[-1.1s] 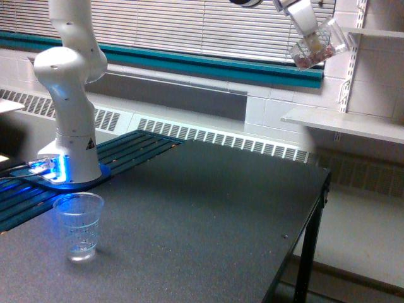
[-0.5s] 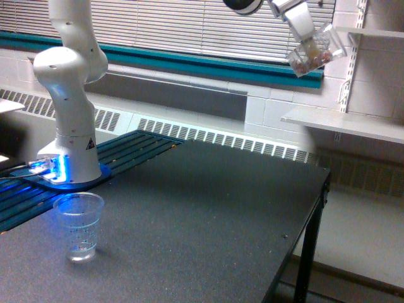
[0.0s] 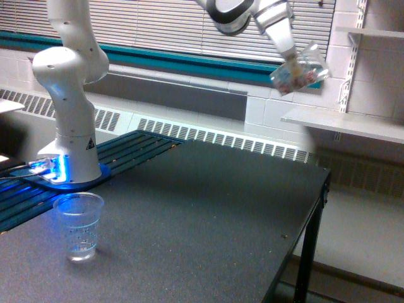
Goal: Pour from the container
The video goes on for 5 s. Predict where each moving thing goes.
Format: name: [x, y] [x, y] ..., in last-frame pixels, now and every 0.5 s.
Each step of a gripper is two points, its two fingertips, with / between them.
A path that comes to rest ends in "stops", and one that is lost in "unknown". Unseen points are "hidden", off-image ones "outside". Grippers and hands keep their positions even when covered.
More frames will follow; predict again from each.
small clear plastic cup: [300, 70] [271, 92] [236, 116] [200, 139] [170, 152] [145, 160] [125, 163] [110, 160] [97, 160] [86, 164] [77, 167]
red and white wrapped candies: [298, 81] [267, 104] [231, 126] [194, 148] [164, 161] [138, 167] [117, 166] [104, 163] [92, 162] [83, 165] [79, 169]
gripper: [300, 76]/[300, 76] [271, 98]/[272, 98] [234, 120]/[236, 120] [198, 142]/[200, 142] [164, 158]/[167, 158] [140, 161]/[143, 161] [121, 163]/[124, 164] [108, 160]/[111, 161] [95, 158]/[99, 159] [85, 163]/[89, 165] [79, 166]/[82, 168]

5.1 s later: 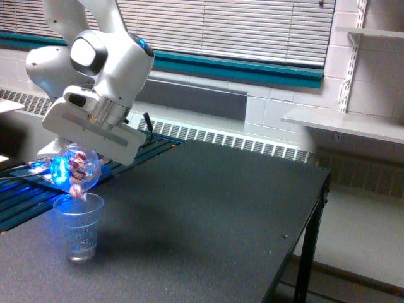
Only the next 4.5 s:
small clear plastic cup: [76, 168] [78, 167] [81, 167] [83, 167] [82, 167] [82, 167] [83, 167] stops
red and white wrapped candies: [78, 170] [79, 170] [81, 170] [82, 177] [82, 211] [83, 240] [83, 245] stops
gripper: [78, 165]/[81, 167] [79, 163]/[83, 165] [81, 163]/[85, 165] [83, 162]/[86, 164] [82, 162]/[85, 164] [82, 162]/[85, 163] [83, 161]/[86, 163] stops

